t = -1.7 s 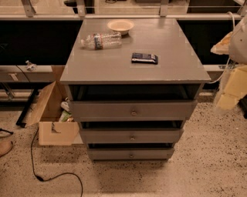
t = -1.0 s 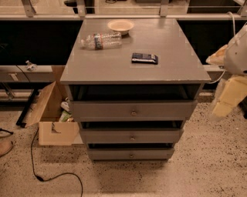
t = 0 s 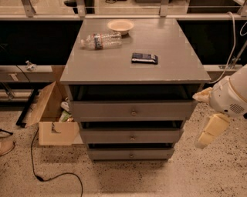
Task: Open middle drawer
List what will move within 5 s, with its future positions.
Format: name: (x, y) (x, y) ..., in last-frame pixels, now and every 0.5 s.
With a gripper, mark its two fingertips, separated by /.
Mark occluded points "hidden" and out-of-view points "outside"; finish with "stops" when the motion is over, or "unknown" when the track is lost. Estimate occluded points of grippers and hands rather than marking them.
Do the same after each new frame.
robot gripper: (193, 97)/(197, 146) (180, 119)/(189, 164) (170, 135)/(179, 177) (164, 143)/(172, 184) (163, 138)/(170, 176) (162, 131)/(166, 167) (161, 129)/(164, 164) (160, 128)/(164, 162) (159, 126)/(165, 159) (158, 124)/(164, 156) (158, 123)/(163, 154)

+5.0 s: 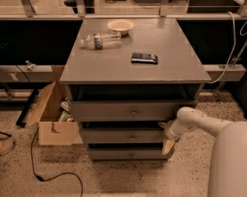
grey wooden drawer with knob: (132, 134) (132, 135) (132, 138) (132, 140) (132, 140) (132, 140) (132, 140) (132, 140) (132, 143) (133, 147) (133, 149)
robot gripper: (158, 123)/(163, 154) (159, 126)/(162, 147) (160, 132)/(162, 147) (161, 135)/(164, 150) (161, 128)/(167, 157) (160, 127)/(168, 159) (161, 132)/(169, 163) (162, 137)/(169, 164) (164, 142)/(167, 158) (167, 152)/(169, 164) (168, 155)/(170, 165)

